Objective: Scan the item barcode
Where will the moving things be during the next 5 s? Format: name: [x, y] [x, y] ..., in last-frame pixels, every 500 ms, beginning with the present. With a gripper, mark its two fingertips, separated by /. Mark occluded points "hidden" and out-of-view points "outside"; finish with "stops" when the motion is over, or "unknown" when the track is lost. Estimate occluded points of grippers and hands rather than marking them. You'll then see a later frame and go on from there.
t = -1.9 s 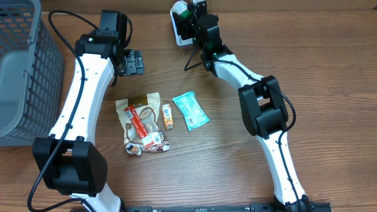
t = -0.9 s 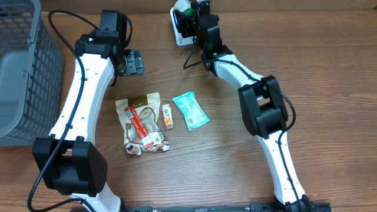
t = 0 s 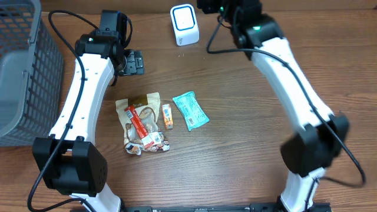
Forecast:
white jar with green lid: hidden [277, 65] [319, 115] [324, 123] stops
teal wipes packet: [191, 111] [191, 111] [191, 111] [191, 111] [191, 111] [191, 111] [191, 111] [191, 111] [192, 110] [195, 109] [203, 109]
robot's right gripper: outside [269, 62]/[289, 67] [314, 107]/[328, 119] [315, 112]/[334, 133] [325, 95]/[347, 117] [257, 66]/[278, 77] [180, 82]/[205, 78] [181, 100]/[203, 95] [189, 100]/[211, 96] [204, 103]/[230, 98] [225, 101]/[252, 100]

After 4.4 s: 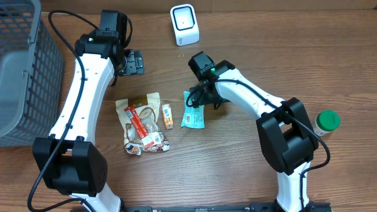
teal wipes packet: [194, 110] [202, 109] [210, 109] [217, 108] stops
robot's left gripper: [104, 70]/[134, 66] [104, 70]/[134, 66] [104, 70]/[135, 66] [104, 70]/[134, 66] [104, 70]/[135, 66] [130, 73]/[146, 69] [176, 90]/[179, 90] [202, 98]/[202, 98] [207, 106]/[207, 106] [209, 112]/[209, 112] [208, 112]/[208, 112]
robot's right gripper: [199, 103]/[224, 97] [225, 102]/[252, 100] [220, 95]/[247, 95] [215, 91]/[242, 92] [215, 92]/[242, 93] [215, 92]/[242, 93] [223, 90]/[245, 92] [228, 87]/[246, 90] [225, 95]/[242, 98] [224, 96]/[237, 99] [222, 95]/[233, 98]

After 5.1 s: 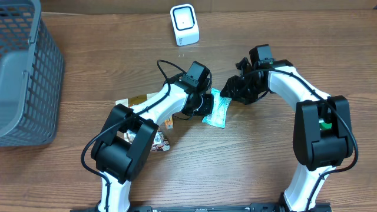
teal wipes packet: [217, 108] [216, 109] [215, 109] [214, 110] [214, 110] [211, 108] [210, 108] [210, 108] [211, 112] stops
robot's left gripper: [208, 112]/[208, 112] [202, 109]/[202, 109] [197, 115]/[198, 115] [201, 116]/[202, 116] [200, 117]/[201, 117] [199, 117]/[200, 117] [198, 117]/[199, 117] [197, 117]/[198, 117] [194, 111]/[198, 111] [193, 112]/[198, 112] [196, 120]/[201, 120]
robot's right gripper: [222, 95]/[233, 98] [221, 99]/[232, 102] [221, 99]/[231, 102] [220, 99]/[231, 102] [220, 100]/[231, 103] [208, 105]/[217, 107] [204, 101]/[218, 103] [213, 92]/[219, 93] [220, 103]/[229, 105] stops

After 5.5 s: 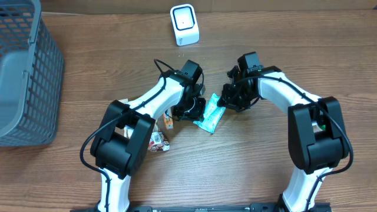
teal wipes packet: [210, 113] [211, 111] [211, 109] [213, 102] [216, 64] [196, 18] [186, 7] hidden hidden hidden hidden
robot's left gripper: [197, 120]/[200, 120] [185, 103]/[191, 103] [111, 61]/[140, 56] [79, 69]/[107, 59] stops
robot's right gripper: [219, 105]/[221, 106] [220, 103]/[221, 103] [220, 100]/[221, 100] [220, 94]/[220, 94] [226, 47]/[227, 47] [203, 8]/[204, 8] outside outside [184, 0]/outside [176, 12]/[176, 11] [171, 27]/[171, 26]

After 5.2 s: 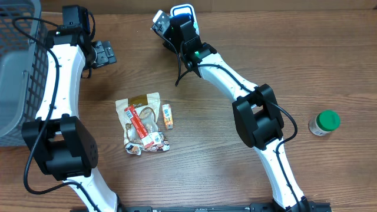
teal wipes packet: hidden hidden [211, 41] [258, 102] [277, 113] stops
robot's right gripper: [170, 27]/[170, 27] [171, 23]/[171, 22] [219, 27]/[219, 27] [256, 92]/[256, 92] [269, 95]/[292, 93] [212, 92]/[236, 93] [198, 92]/[221, 92] [197, 88]/[219, 87] stops

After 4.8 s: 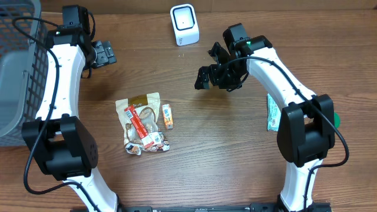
small orange pack: [167, 117] [167, 117] [167, 117] [167, 117] [167, 117] [167, 117] [167, 117] [167, 117] [170, 116] [175, 116] [177, 115]
robot's right gripper: [197, 88]/[219, 87] [197, 88]/[219, 87] [197, 87]/[219, 86] [191, 78]/[212, 78] [167, 90]/[178, 89] [152, 107]/[152, 107] [159, 113]/[159, 113] [163, 113]/[165, 112] [169, 112]/[173, 110] [165, 108]/[177, 103] [164, 112]/[175, 107]

